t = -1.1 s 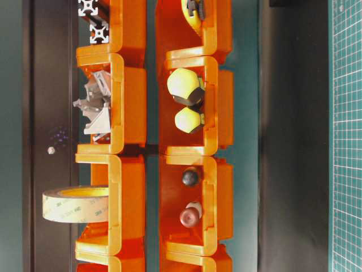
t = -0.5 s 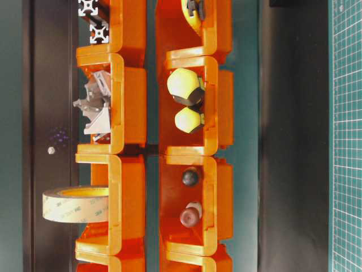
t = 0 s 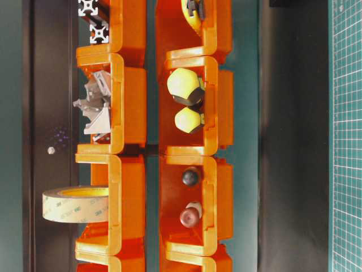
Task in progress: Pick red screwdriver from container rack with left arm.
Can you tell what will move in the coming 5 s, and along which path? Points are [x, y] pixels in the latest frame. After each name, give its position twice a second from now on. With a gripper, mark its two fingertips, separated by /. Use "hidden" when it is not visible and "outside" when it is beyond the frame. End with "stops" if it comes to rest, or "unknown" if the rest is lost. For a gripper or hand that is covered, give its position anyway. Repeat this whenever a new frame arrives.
red screwdriver: [191, 214] [191, 214] [191, 214] [191, 214] [191, 214] [191, 214] [191, 214] [191, 214] [192, 213] [180, 211] [94, 232]
black two-finger gripper: outside outside [153, 245]/[158, 246] [144, 213]/[149, 214] [152, 207]/[161, 209] [152, 205]/[184, 208] [158, 206]/[214, 211] [172, 210]/[226, 216] [183, 208]/[204, 211] [169, 207]/[189, 210] [61, 239]/[81, 244]

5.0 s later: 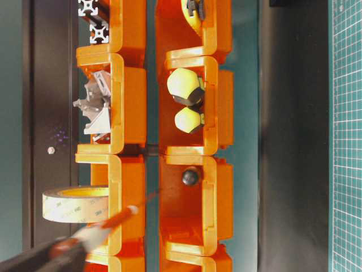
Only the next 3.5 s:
red screwdriver: [95, 232] [34, 238] [117, 211] [202, 184] [288, 156] hidden hidden hidden
black two-finger gripper: [61, 239]/[81, 244] outside outside outside [266, 158]/[301, 171] [242, 150]/[334, 176] [174, 180]/[244, 198] [74, 219]/[109, 231]

